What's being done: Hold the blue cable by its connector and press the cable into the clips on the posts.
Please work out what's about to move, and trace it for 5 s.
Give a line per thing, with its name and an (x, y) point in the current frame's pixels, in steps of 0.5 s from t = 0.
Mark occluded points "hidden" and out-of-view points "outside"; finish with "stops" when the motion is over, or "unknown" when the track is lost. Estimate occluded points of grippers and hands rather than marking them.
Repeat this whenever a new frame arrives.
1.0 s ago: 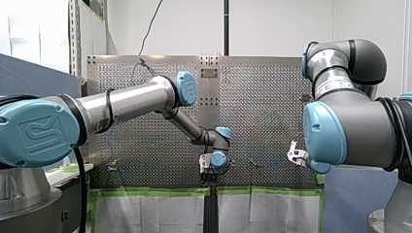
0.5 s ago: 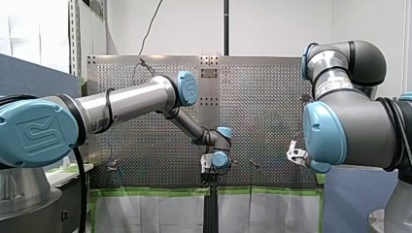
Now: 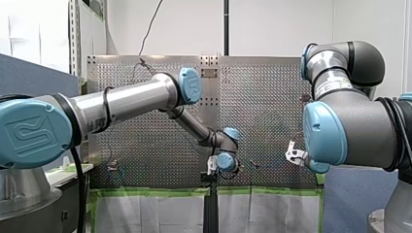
robot's left gripper: (236, 167) (251, 167) (249, 167) (255, 168) (255, 168) (255, 169) (255, 157) (246, 139) (242, 126) (239, 114) (234, 100)
robot's right gripper: (298, 156) (296, 157) (295, 157) (295, 157) (295, 157) (295, 158) (294, 158) (294, 158) (293, 159) (292, 159) (290, 159)

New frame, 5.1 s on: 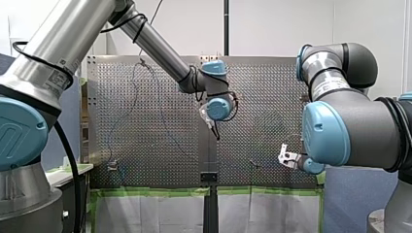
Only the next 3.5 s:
robot's left gripper: (232, 99) (221, 89) (216, 93) (207, 109) stops

